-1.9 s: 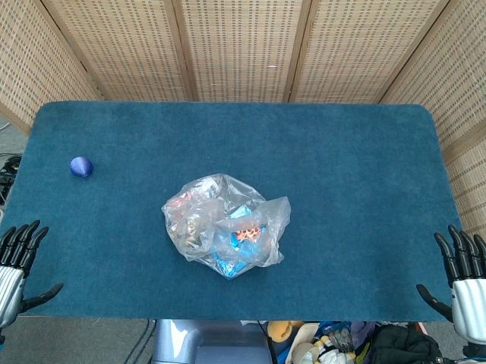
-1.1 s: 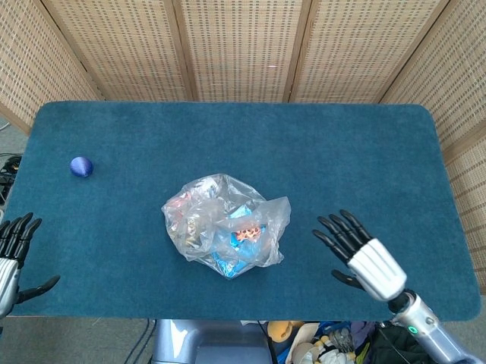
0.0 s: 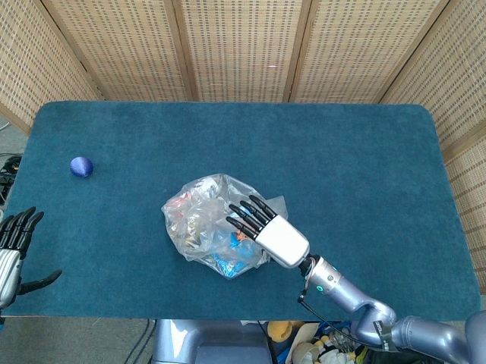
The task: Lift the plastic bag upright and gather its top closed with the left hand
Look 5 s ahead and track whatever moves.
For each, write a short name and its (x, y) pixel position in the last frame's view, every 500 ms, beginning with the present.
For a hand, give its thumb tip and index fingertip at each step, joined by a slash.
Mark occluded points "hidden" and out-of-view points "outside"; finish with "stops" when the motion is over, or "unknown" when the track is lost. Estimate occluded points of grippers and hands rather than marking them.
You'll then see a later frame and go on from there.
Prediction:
left robot hand: (62, 271)/(44, 212) (62, 269)/(45, 211) (64, 268)/(46, 211) (70, 270)/(55, 212) (70, 268)/(55, 210) (74, 268)/(63, 209) (99, 270)/(97, 208) (126, 266)/(131, 202) (154, 250)/(161, 199) (174, 253)/(185, 206) (177, 263)/(192, 217)
right robot hand: (258, 244)/(226, 218) (254, 225)/(227, 195) (254, 216)/(238, 174) (252, 218)/(232, 193) (243, 217)/(226, 181) (249, 207)/(229, 182) (251, 211)/(229, 186) (253, 213)/(231, 187) (257, 210)/(236, 184) (260, 208)/(240, 181) (260, 209)/(240, 182)

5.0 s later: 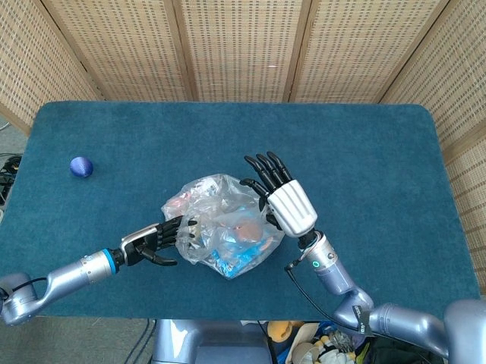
left robot hand: (177, 263)/(192, 217) (181, 260)/(205, 223) (185, 246)/(216, 232) (183, 217)/(226, 220) (185, 202)/(233, 213) (185, 210)/(235, 213) (174, 215)/(232, 213) (158, 215)/(215, 201) (188, 237)/(226, 187) (203, 227)/(238, 184) (217, 225)/(255, 193)
right robot hand: (260, 209)/(240, 182) (261, 209)/(240, 182) (264, 208)/(243, 180) (265, 208)/(243, 180) (266, 209)/(245, 179) (270, 208)/(249, 177) (272, 206)/(251, 175) (273, 206)/(251, 174) (270, 204)/(248, 172) (262, 199)/(237, 166) (262, 196)/(237, 162)

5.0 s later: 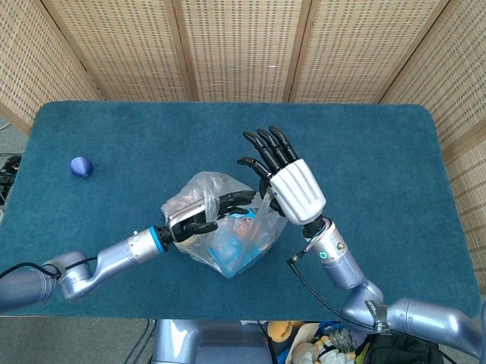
left robot hand: (217, 225)/(255, 193) (219, 230)/(257, 196) (207, 226)/(250, 189) (196, 221)/(243, 181) (203, 227)/(250, 189) (214, 229)/(254, 195) (225, 234)/(260, 198) (228, 239)/(263, 199) (219, 241)/(257, 201) (206, 242)/(253, 202) (207, 246)/(253, 205)
right robot hand: (262, 196)/(237, 162) (256, 193)/(230, 160) (254, 192)/(228, 159) (255, 191)/(229, 157) (253, 188)/(226, 155) (251, 186)/(225, 153) (249, 187)/(222, 155) (250, 185)/(224, 153) (255, 184)/(228, 150) stops

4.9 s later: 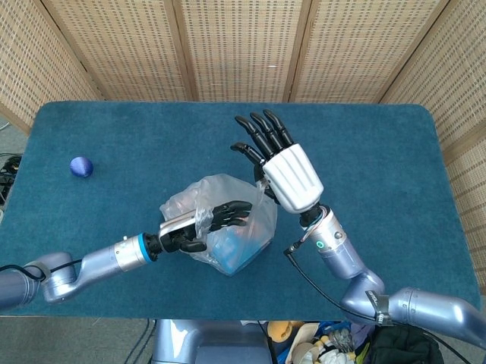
left robot hand: (207, 246)/(252, 205) (209, 246)/(255, 206) (214, 239)/(258, 200) (226, 237)/(267, 196) (243, 235)/(276, 196) (251, 237)/(284, 197) (263, 240)/(292, 200) (266, 238)/(295, 198) (267, 234)/(294, 194) (263, 228)/(290, 191) (259, 223)/(286, 186)
right robot hand: (257, 182)/(231, 148) (257, 182)/(231, 148) (255, 183)/(228, 148) (254, 182)/(227, 148) (249, 184)/(222, 151) (249, 184)/(222, 152) (247, 186)/(219, 152) (244, 188)/(215, 156) (234, 196)/(207, 147) (239, 200)/(212, 148) (252, 196)/(219, 147)

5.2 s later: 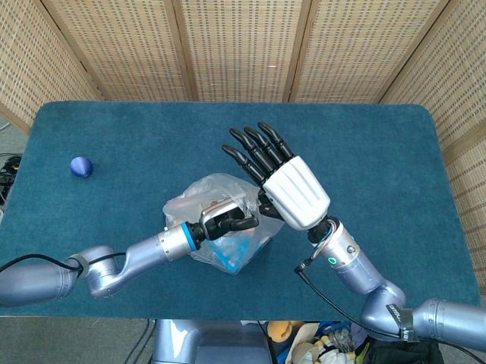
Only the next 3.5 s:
clear plastic bag with snacks: (223, 221) (224, 221) (224, 221) (223, 221) (222, 221) (222, 221) (219, 223) (218, 212)
left robot hand: (258, 221)/(285, 184) (255, 218)/(286, 180) (252, 214)/(288, 175) (249, 209)/(287, 169) (246, 204)/(283, 172) (245, 206)/(257, 206) (221, 200)/(226, 199) (216, 193)/(219, 190)
right robot hand: (260, 193)/(222, 146) (264, 199)/(238, 143) (281, 201)/(268, 147) (317, 207)/(309, 150) (356, 214)/(360, 156) (395, 231)/(409, 176) (392, 249)/(406, 196) (390, 252)/(405, 199)

